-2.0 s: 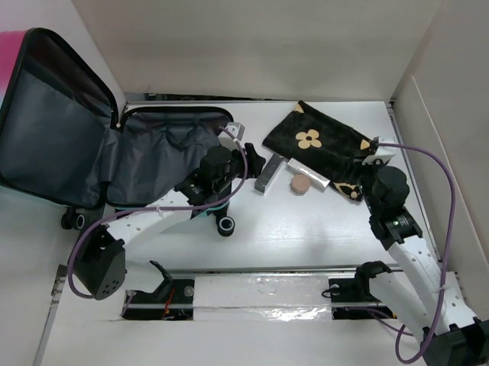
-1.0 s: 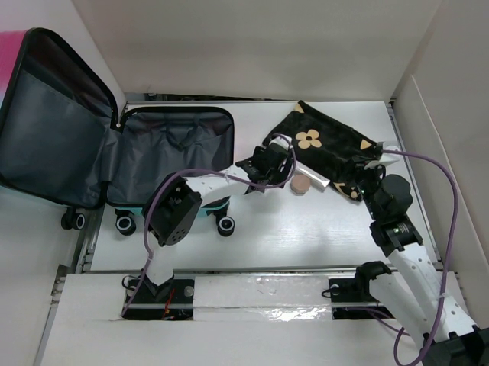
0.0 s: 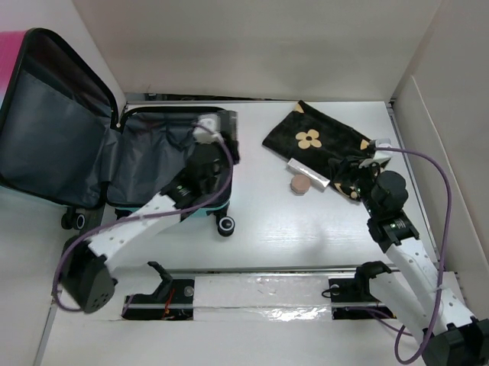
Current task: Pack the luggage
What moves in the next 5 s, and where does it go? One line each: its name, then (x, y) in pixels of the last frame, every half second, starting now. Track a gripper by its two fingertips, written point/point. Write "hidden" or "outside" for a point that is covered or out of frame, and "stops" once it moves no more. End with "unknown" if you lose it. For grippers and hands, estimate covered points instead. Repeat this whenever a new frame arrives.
dark gray rectangular box: (228, 131) hidden (180, 171) stops
long white box: (308, 174) (308, 174) (308, 174) (308, 174) (308, 174) (308, 174) (308, 174) (305, 175) (290, 175) (253, 164) (179, 191)
robot's left gripper: (223, 142)/(236, 141) (189, 159)/(210, 151) (217, 162)/(232, 162) (223, 169)/(237, 172) (184, 174)/(198, 174) (187, 176)/(202, 174) (190, 175)/(206, 173) (191, 174)/(207, 173) (191, 174)/(207, 173) (190, 174)/(206, 173) (185, 173)/(194, 171)
robot's right gripper: (330, 158)/(346, 156) (308, 169)/(330, 164) (293, 190)/(315, 184) (291, 185)/(307, 182) (231, 148)/(248, 138) (279, 154)/(280, 154) (302, 177)/(318, 173) (301, 174)/(317, 170) (291, 184)/(303, 180) (268, 174)/(271, 172) (215, 161)/(229, 148)

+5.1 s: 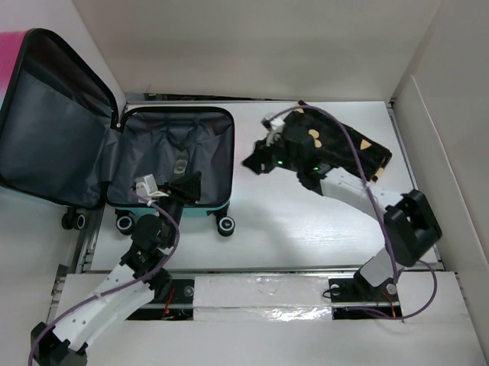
black towel with tan flowers: (326, 149) (326, 149) (326, 149) (326, 149) (327, 149) (328, 148) (302, 149) (243, 151) (184, 154) (160, 155) (159, 156)
robot's left gripper: (191, 172)/(199, 171) (260, 156)/(263, 156) (285, 148)/(294, 147) (259, 149)/(277, 140) (267, 145)/(279, 138) (278, 141)/(280, 140) (258, 93)/(261, 93) (146, 128)/(148, 126) (104, 137)/(106, 134) (100, 166)/(110, 157) (72, 164)/(74, 161)
robot's right gripper: (243, 161)/(249, 157) (327, 158)/(327, 158) (334, 158)/(335, 157) (326, 162)/(330, 161) (323, 164)/(327, 162) (325, 163)/(328, 162) (327, 162)/(330, 161) (326, 163)/(330, 162) (326, 163)/(330, 162) (323, 165)/(327, 163) (322, 166)/(322, 166)

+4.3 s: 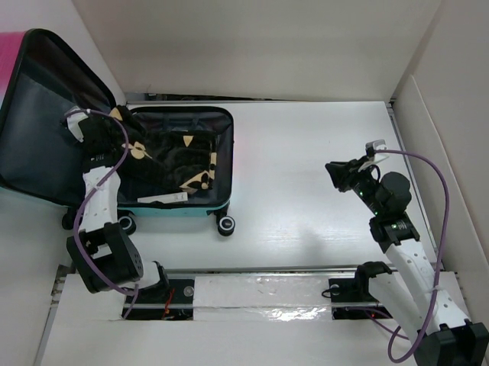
pink and teal suitcase: (115, 137) (115, 137) (115, 137) (115, 137) (119, 136) (142, 136) (154, 139) (163, 155) (169, 159) (174, 159) (189, 164)
black towel with tan flowers: (160, 155) (160, 155) (159, 156) (158, 156) (160, 156) (167, 157) (173, 158) hidden hidden hidden hidden
robot's left gripper: (100, 148)/(103, 146) (102, 157)/(111, 149) (53, 198)/(63, 174) (50, 209)/(59, 190) (49, 194)/(51, 191) (106, 178)/(111, 176) (180, 165)/(197, 173) (217, 140)/(219, 141) (102, 116)/(104, 115) (78, 127)/(80, 126) (124, 150)/(125, 149)
robot's right gripper: (326, 163)/(329, 162) (324, 165)/(324, 165) (319, 167)/(320, 166) (309, 170)/(312, 169) (311, 171)/(313, 169) (307, 173)/(310, 172) (307, 172)/(310, 170) (311, 169)/(311, 169) (302, 173)/(302, 173) (293, 175)/(293, 175) (303, 169)/(303, 169)

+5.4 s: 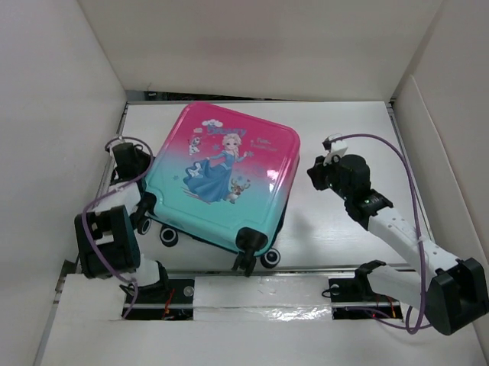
pink and teal suitcase: (223, 181) (231, 165) (239, 155) (243, 156) (243, 156) (243, 155) (238, 152) (231, 151) stops
robot's left gripper: (158, 161)/(159, 159) (168, 170)/(169, 168) (184, 186)/(185, 184) (181, 183)/(184, 181) (152, 145)/(157, 129) (155, 108)/(163, 96) (184, 121)/(189, 116) (172, 162)/(174, 160) (180, 190)/(183, 188) (186, 196)/(189, 194) (181, 191)/(184, 189)
robot's right gripper: (308, 170)/(310, 169) (298, 154)/(299, 153) (279, 102)/(291, 99) (333, 121)/(333, 121) (303, 193)/(303, 193) (307, 192)/(307, 192) (301, 176)/(301, 176) (296, 139)/(296, 139) (271, 112)/(278, 111) (272, 75)/(291, 73) (319, 140)/(319, 140)

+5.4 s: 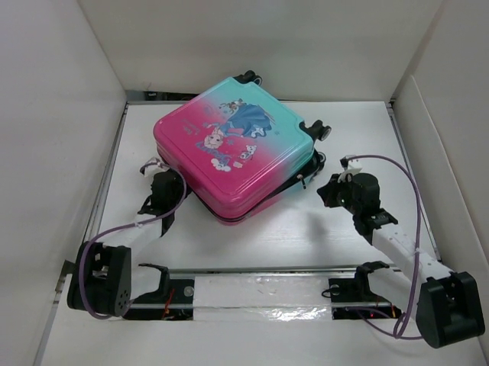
pink and teal suitcase: (235, 149) (254, 139) (257, 138) (260, 135) (249, 140) (234, 143) (226, 143) stops
robot's left gripper: (181, 187)/(187, 182) (192, 163)/(199, 160) (193, 173)/(206, 166) (205, 162)/(208, 160) (207, 177)/(210, 175) (205, 197)/(210, 194) (200, 197)/(208, 194) (231, 211)/(233, 211) (239, 208)/(241, 208) (239, 204)/(242, 205) (245, 201)/(247, 201)
robot's right gripper: (317, 189)/(317, 189) (314, 188)/(314, 188) (318, 187)/(318, 187) (322, 190)/(322, 190) (320, 173)/(320, 173) (300, 144)/(300, 144) (309, 154)/(312, 154) (289, 198)/(292, 195) (280, 199)/(287, 193) (276, 188)/(277, 187) (276, 193)/(276, 193)

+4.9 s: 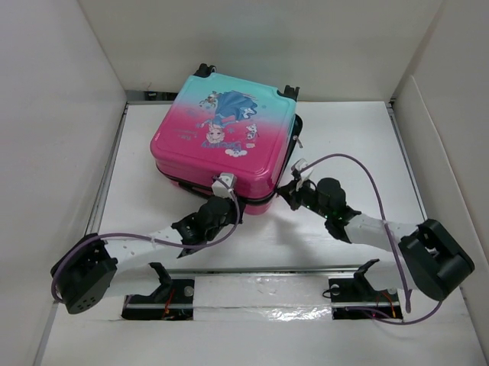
pink and teal suitcase: (225, 141) (235, 140) (237, 137) (238, 137) (251, 140) (278, 145) (288, 158) (315, 145) stops
robot's left gripper: (242, 202)/(244, 202) (260, 197)/(262, 198) (230, 185)/(246, 186) (149, 163)/(154, 155) (173, 158)/(176, 152) (214, 167)/(218, 163) (219, 182)/(225, 178) (202, 139)/(218, 125) (230, 109)/(248, 97) (238, 102)/(250, 89) (241, 98)/(250, 87)
robot's right gripper: (275, 189)/(275, 189) (273, 207)/(273, 207) (273, 201)/(273, 201) (278, 200)/(278, 200) (278, 201)/(278, 201) (238, 208)/(238, 208) (252, 223)/(252, 223) (302, 215)/(302, 215) (300, 217)/(300, 217) stops

